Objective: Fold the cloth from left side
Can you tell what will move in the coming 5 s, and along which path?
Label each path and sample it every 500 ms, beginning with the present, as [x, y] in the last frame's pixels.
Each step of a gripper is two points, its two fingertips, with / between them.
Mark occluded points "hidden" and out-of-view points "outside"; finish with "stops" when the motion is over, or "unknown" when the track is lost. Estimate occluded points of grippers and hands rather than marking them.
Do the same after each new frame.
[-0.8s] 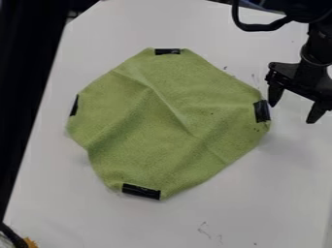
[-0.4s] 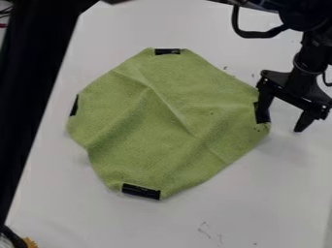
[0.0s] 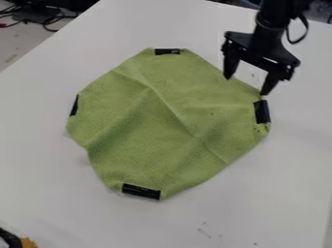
green cloth: [162, 122] [162, 122] [162, 122] [162, 122] [162, 122] [162, 122] [162, 122] [168, 124] [175, 126] [182, 125] [188, 123]
black robot gripper: [227, 79]/[263, 95] [152, 72]/[187, 83] [74, 81]/[107, 86] [40, 86]/[73, 90] [41, 78]/[73, 84] [49, 92]/[79, 97] [57, 106]/[85, 110] [90, 95]/[110, 98] [123, 85]/[135, 87] [168, 80]/[173, 82] [195, 94]/[216, 100]

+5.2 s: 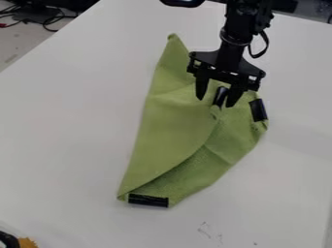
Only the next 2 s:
green cloth: [190, 123] [195, 125] [200, 125] [203, 123] [204, 121]
black robot gripper: [200, 99]/[228, 107] [202, 100]/[239, 110] [207, 91]/[243, 102] [204, 75]/[242, 86] [200, 61]/[239, 72]

